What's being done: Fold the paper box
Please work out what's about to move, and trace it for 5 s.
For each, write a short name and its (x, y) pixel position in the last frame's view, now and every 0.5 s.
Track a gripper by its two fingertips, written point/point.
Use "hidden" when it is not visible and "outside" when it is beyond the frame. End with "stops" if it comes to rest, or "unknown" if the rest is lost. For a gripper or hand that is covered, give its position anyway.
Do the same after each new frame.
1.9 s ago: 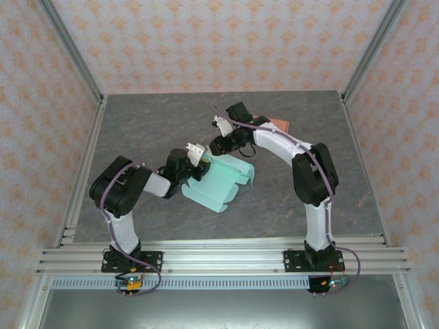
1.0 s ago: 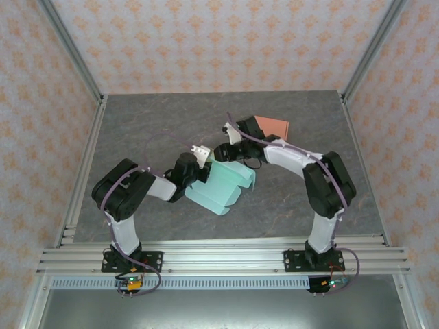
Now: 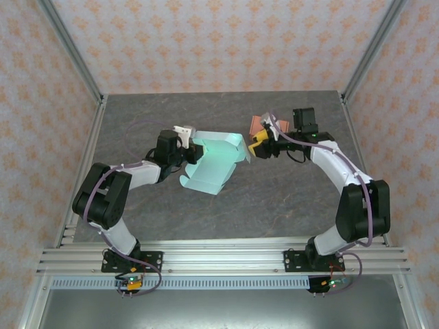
mint green paper box: (213, 160) (207, 161) (204, 165) (206, 164) (206, 160) (211, 158) (211, 155) (209, 152) (198, 133) (193, 127) (189, 123)
robot's left gripper: (203, 148)/(203, 148) (201, 150)/(202, 150) (190, 156)/(191, 156) (187, 160)/(188, 160) (188, 157)/(188, 157) (187, 153)/(187, 153) (188, 152)/(188, 152) (188, 152)/(188, 151) (184, 142)/(184, 141) (183, 140)/(183, 140) (177, 136)/(177, 136)
robot's right gripper: (249, 148)/(253, 140) (230, 156)/(233, 149) (220, 151)/(225, 145) (217, 146)/(221, 143) (222, 140)/(223, 139) (216, 139)/(224, 137) (223, 136)/(233, 130) (226, 133)/(242, 120) (229, 116)/(245, 128) (216, 126)/(228, 135) (204, 133)/(207, 135)

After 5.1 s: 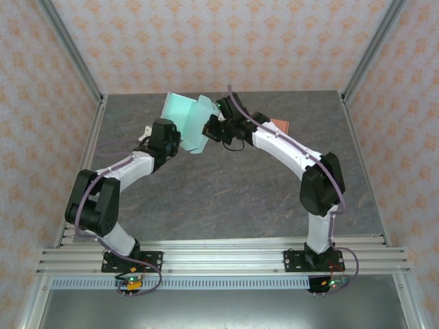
mint green paper box: (189, 122) (206, 135) (223, 148) (236, 156) (232, 146) (227, 136) (228, 131) (232, 128) stops
robot's left gripper: (176, 137)/(177, 135) (170, 144)/(176, 127) (171, 143)/(186, 133) (206, 151)/(217, 151) (212, 158)/(218, 160) (208, 149)/(213, 148) (206, 138)/(211, 134) (210, 137)/(214, 133) (211, 133)/(215, 129) (209, 133)/(214, 130) (209, 136)/(214, 133)
robot's right gripper: (205, 133)/(205, 133) (231, 138)/(231, 137) (252, 141)/(252, 141) (257, 147)/(257, 146) (254, 147)/(254, 147) (261, 141)/(276, 128) (256, 140)/(266, 142) (248, 128)/(254, 132) (244, 128)/(248, 132) (238, 136)/(242, 137) (237, 127)/(243, 128)

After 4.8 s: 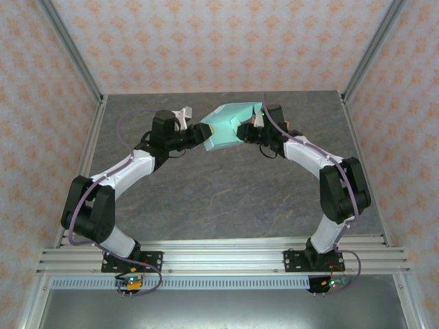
mint green paper box: (230, 126) (231, 126) (233, 123) (234, 118) (236, 117) (237, 118) (237, 122) (235, 108) (233, 96) stops
robot's left gripper: (208, 134)/(213, 131) (209, 136)/(215, 133) (215, 133)/(221, 131) (215, 133)/(221, 131) (217, 135)/(223, 132) (219, 135)/(225, 132) (219, 135)/(225, 132) (216, 121)/(220, 116) (218, 115)/(221, 109) stops
robot's right gripper: (237, 132)/(242, 133) (235, 134)/(238, 133) (237, 131)/(243, 130) (238, 130)/(246, 128) (243, 124)/(247, 123) (243, 128)/(244, 127) (243, 133)/(253, 131) (260, 115)/(266, 125) (259, 90)/(252, 104) (252, 87)/(246, 99) (247, 95)/(245, 103)

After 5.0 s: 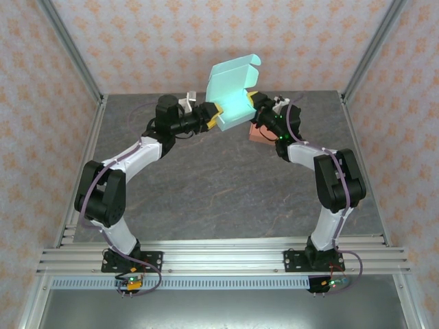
mint green paper box: (232, 93) (235, 106) (229, 125) (223, 141) (219, 144) (219, 144) (217, 144) (221, 149) (219, 151) (219, 151) (221, 155)
robot's left gripper: (220, 116)/(222, 110) (218, 125)/(222, 120) (211, 154)/(217, 150) (197, 153)/(212, 148) (182, 142)/(201, 141) (190, 138)/(200, 137) (195, 137)/(203, 136) (201, 151)/(209, 150) (194, 154)/(204, 153) (181, 118)/(192, 113) (197, 151)/(208, 149)
robot's right gripper: (247, 95)/(245, 103) (253, 109)/(253, 122) (257, 130)/(268, 135) (250, 134)/(264, 132) (241, 137)/(253, 135) (235, 132)/(242, 131) (234, 134)/(237, 134) (234, 148)/(238, 147) (237, 157)/(244, 157) (251, 110)/(264, 113) (235, 144)/(248, 143)

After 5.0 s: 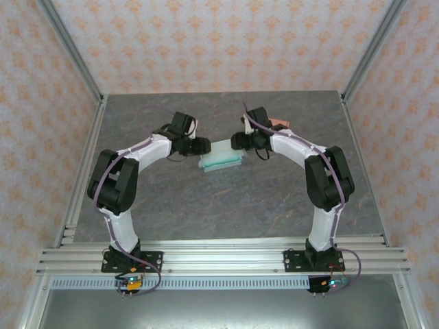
mint green paper box: (221, 155) (222, 161) (218, 164) (214, 167) (213, 168) (211, 166) (210, 164) (206, 160) (208, 156) (218, 153) (223, 160)
robot's left gripper: (197, 150)/(208, 148) (196, 160)/(204, 159) (198, 163)/(203, 161) (193, 165)/(195, 163) (193, 165)/(196, 164) (191, 163)/(193, 162) (190, 163)/(192, 162) (185, 163)/(189, 159) (190, 139)/(201, 143) (195, 154)/(206, 170) (190, 155)/(202, 171)
robot's right gripper: (235, 143)/(247, 143) (242, 151)/(255, 152) (241, 146)/(251, 152) (237, 148)/(246, 156) (227, 153)/(235, 162) (224, 151)/(232, 161) (219, 154)/(227, 164) (214, 147)/(219, 156) (216, 145)/(220, 154) (230, 145)/(233, 154) (234, 150)/(238, 159)

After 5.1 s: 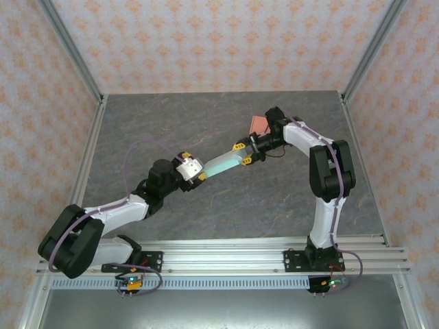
robot's left gripper: (192, 157)/(203, 172) (202, 162)/(210, 177) (201, 161)/(207, 171) (199, 157)/(205, 167) (200, 169)/(204, 179) (203, 169)/(206, 179) (203, 164)/(207, 173) (205, 160)/(210, 169) (204, 157)/(213, 168) (173, 146)/(195, 148) (193, 159)/(202, 163)
robot's right gripper: (234, 152)/(238, 161) (234, 151)/(238, 160) (228, 148)/(233, 158) (244, 130)/(251, 144) (246, 148)/(255, 144) (238, 160)/(242, 154) (238, 148)/(238, 148) stops

